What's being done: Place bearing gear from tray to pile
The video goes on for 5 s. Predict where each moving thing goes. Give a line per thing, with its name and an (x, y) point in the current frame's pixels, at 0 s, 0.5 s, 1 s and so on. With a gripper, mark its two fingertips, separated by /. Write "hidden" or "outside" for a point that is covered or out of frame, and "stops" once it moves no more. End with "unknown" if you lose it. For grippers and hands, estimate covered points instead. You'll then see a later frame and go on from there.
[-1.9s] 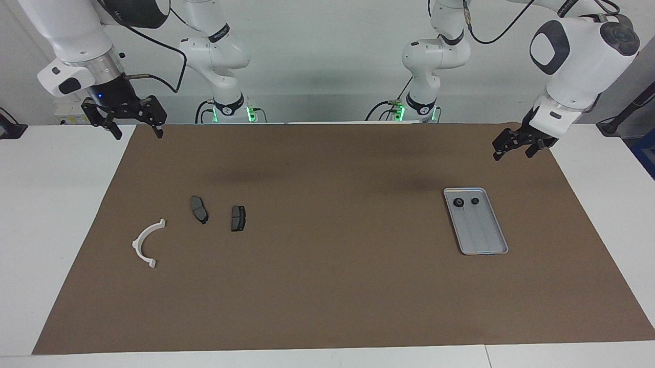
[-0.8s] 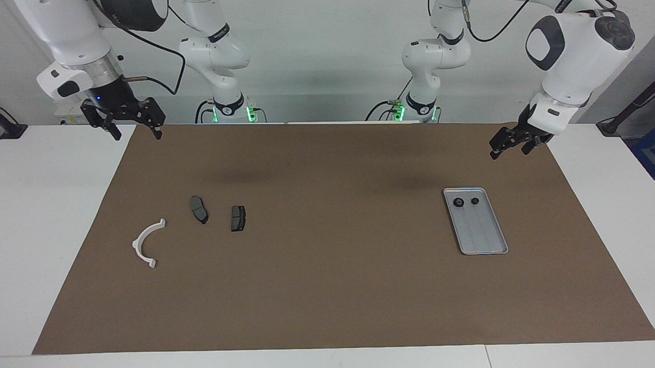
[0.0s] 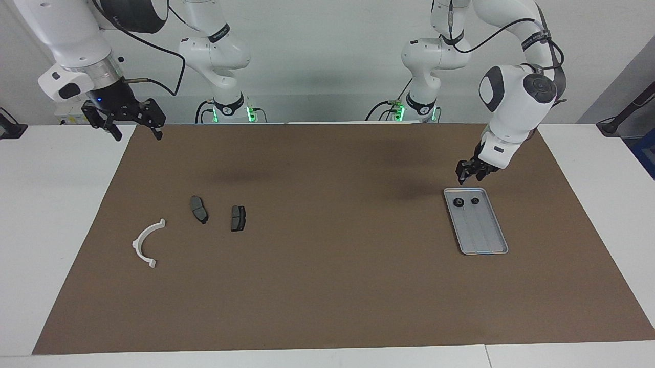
larger black bearing gear: (458, 202) (458, 202) (458, 202) (458, 202) (458, 202) (459, 202) (458, 206) (405, 208) (357, 211) (337, 217) (334, 220)
robot's left gripper: (462, 183)/(479, 180) (461, 195)/(476, 191) (456, 204)/(470, 200) (454, 205)/(466, 202) (453, 205)/(466, 202) (455, 205)/(464, 203) (458, 207)/(467, 205) (402, 209)/(411, 205) (349, 215)/(359, 210) (332, 217)/(341, 213) (329, 225)/(338, 221)
robot's right gripper: (120, 138)/(158, 137) (120, 139)/(158, 138) (120, 141)/(158, 140) (124, 142)/(160, 142) (124, 143)/(161, 142) (124, 144)/(161, 143) (123, 146)/(160, 144) (121, 154)/(158, 153) (118, 165)/(155, 164) (117, 171)/(153, 171) (121, 179)/(157, 178)

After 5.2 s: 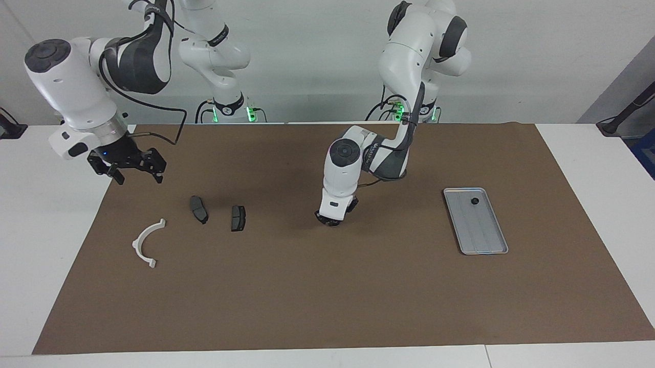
robot's left gripper: (329, 225)/(339, 220) (326, 229)/(349, 217) (357, 225)/(380, 212) (408, 211)/(433, 202) (442, 204)/(465, 200) (461, 201)/(483, 198) (465, 201)/(489, 198) (467, 201)/(488, 197) (466, 201)/(483, 198) stops
robot's right gripper: (123, 181)/(158, 180) (123, 190)/(158, 189) (138, 215)/(173, 213) (219, 218)/(251, 219) (270, 203)/(300, 205) (301, 199)/(330, 199) (312, 207)/(340, 205) (314, 214)/(341, 211) (317, 219)/(344, 216) stops

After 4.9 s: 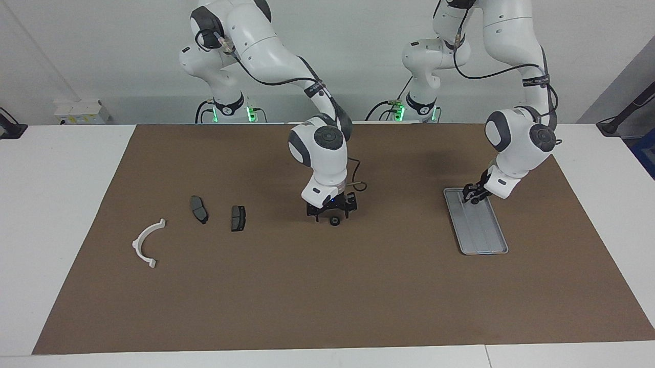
larger black bearing gear: (335, 221) (335, 221) (335, 221) (323, 227) (253, 239) (172, 249) (175, 250) (181, 249) stops
smaller black bearing gear: (475, 200) (475, 200) (475, 200) (474, 203) (459, 206) (411, 211) (363, 213) (332, 208) (323, 212) stops
robot's left gripper: (467, 202)/(482, 200) (468, 203)/(483, 201) (471, 204)/(479, 202) (472, 204)/(478, 203) (460, 210)/(465, 208) (411, 213)/(416, 210) (357, 219)/(363, 216) (327, 210)/(333, 207) (321, 216)/(326, 213) stops
robot's right gripper: (320, 221)/(347, 217) (320, 222)/(347, 218) (326, 223)/(342, 221) (328, 224)/(338, 223) (247, 241)/(259, 239) (157, 249)/(170, 245) (170, 252)/(182, 248) (175, 250)/(187, 247) (179, 249)/(190, 245) (174, 250)/(195, 243) (173, 251)/(197, 243)

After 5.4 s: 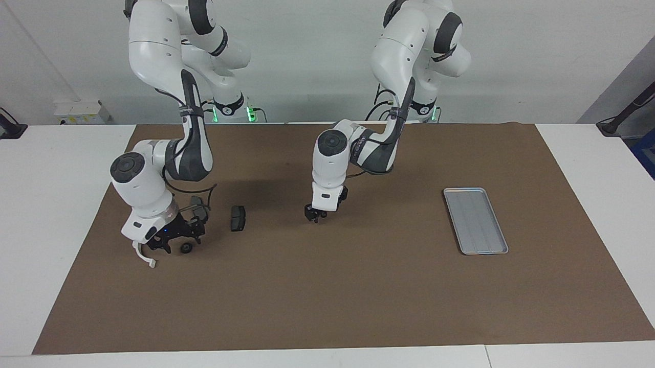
smaller black bearing gear: (323, 214) (323, 214) (323, 214) (323, 214) (323, 214) (323, 214) (324, 214) (312, 219) (266, 235) (206, 248) (206, 249)
robot's left gripper: (315, 222)/(332, 210) (342, 226)/(361, 208) (408, 209)/(428, 190) (455, 186)/(478, 172) (480, 156)/(504, 145) (479, 153)/(504, 144) (481, 159)/(506, 150) stops
robot's right gripper: (170, 251)/(197, 243) (173, 252)/(203, 245) (260, 228)/(288, 227) (305, 211)/(329, 213) (309, 216)/(332, 218) (316, 215)/(338, 216) (316, 216)/(336, 217) (320, 220)/(327, 220) (262, 239)/(270, 238) (202, 251)/(210, 249) (202, 252)/(210, 250)

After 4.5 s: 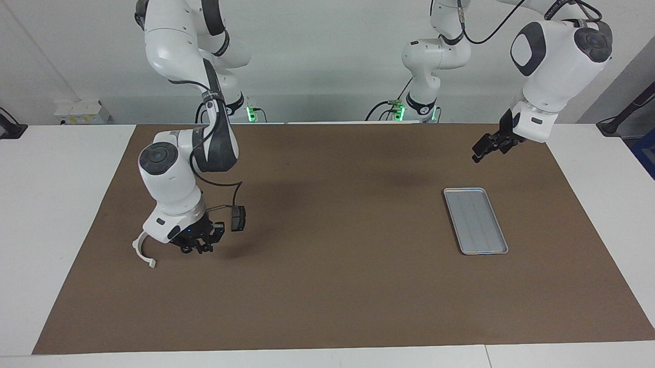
robot's right gripper: (201, 251)/(210, 250) (202, 252)/(210, 250) (204, 250)/(212, 248) (205, 249)/(214, 247) (192, 242)/(221, 237) (168, 210)/(204, 205) (145, 159)/(185, 154) (127, 147)/(167, 144) (126, 144)/(165, 144) (125, 144)/(164, 143) (128, 138)/(167, 137)

